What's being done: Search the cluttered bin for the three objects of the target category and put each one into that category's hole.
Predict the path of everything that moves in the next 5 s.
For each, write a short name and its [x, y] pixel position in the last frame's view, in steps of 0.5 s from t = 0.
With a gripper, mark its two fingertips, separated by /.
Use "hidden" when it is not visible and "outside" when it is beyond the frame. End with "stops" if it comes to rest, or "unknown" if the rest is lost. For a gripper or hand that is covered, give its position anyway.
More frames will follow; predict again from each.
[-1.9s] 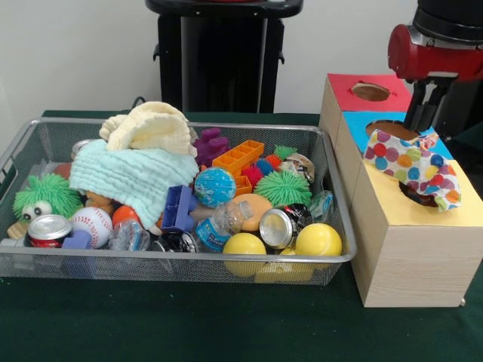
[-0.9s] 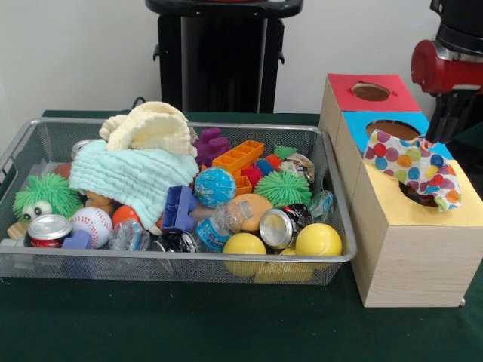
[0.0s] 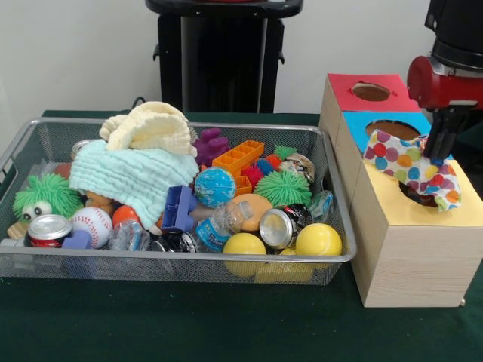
polka-dot cloth: [414, 167] [412, 167] [409, 164] [417, 164] [427, 164] [435, 168] [431, 176] [428, 178] [425, 181] [424, 189] [425, 189]
gripper: [432, 158]/[432, 158] [420, 163]/[420, 163] [409, 158]/[409, 158] [414, 160]/[414, 160] [429, 167]/[429, 167] [433, 175]/[433, 175] [440, 191]/[440, 191] [439, 192]/[439, 192] [422, 207]/[422, 207] [412, 219]/[412, 219] [413, 220]/[413, 220]

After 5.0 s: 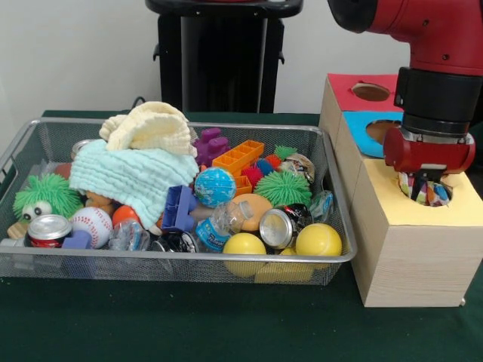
polka-dot cloth: [425, 189] [426, 192] [426, 192] [426, 192] [425, 191] [424, 189] [423, 186] [423, 179] stops
gripper: [413, 220]/[413, 220] [424, 228]/[424, 228] [426, 229]/[426, 229] [425, 228]/[425, 228] [423, 225]/[423, 225] [418, 219]/[418, 219] [416, 209]/[416, 209] [414, 197]/[414, 197] [414, 196]/[414, 196] [416, 189]/[416, 189] [422, 179]/[422, 179]

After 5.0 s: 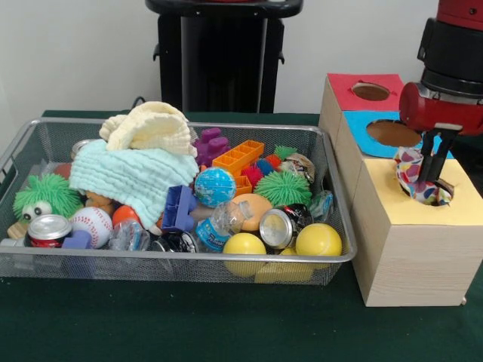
gripper: [422, 179]/[422, 179] [421, 178]/[421, 178] [416, 166]/[416, 166] [401, 141]/[401, 141] [399, 138]/[399, 138] [398, 138]/[398, 138] [396, 139]/[396, 139] [395, 143]/[395, 143] [396, 151]/[396, 151] [403, 155]/[403, 155] [408, 156]/[408, 156]

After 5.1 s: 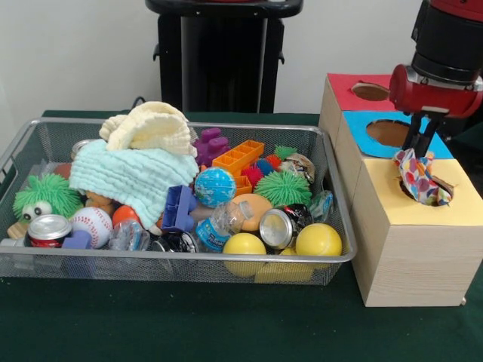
polka-dot cloth: [420, 179] [423, 182] [430, 189] [431, 193] [427, 195] hidden hidden hidden [420, 193] stops
gripper: [408, 158]/[408, 158] [413, 165]/[413, 165] [434, 180]/[434, 180] [438, 189]/[438, 189] [430, 203]/[430, 203] [417, 220]/[417, 220] [419, 224]/[419, 224] [419, 223]/[419, 223] [428, 180]/[428, 180] [449, 90]/[449, 90] [460, 19]/[460, 19]

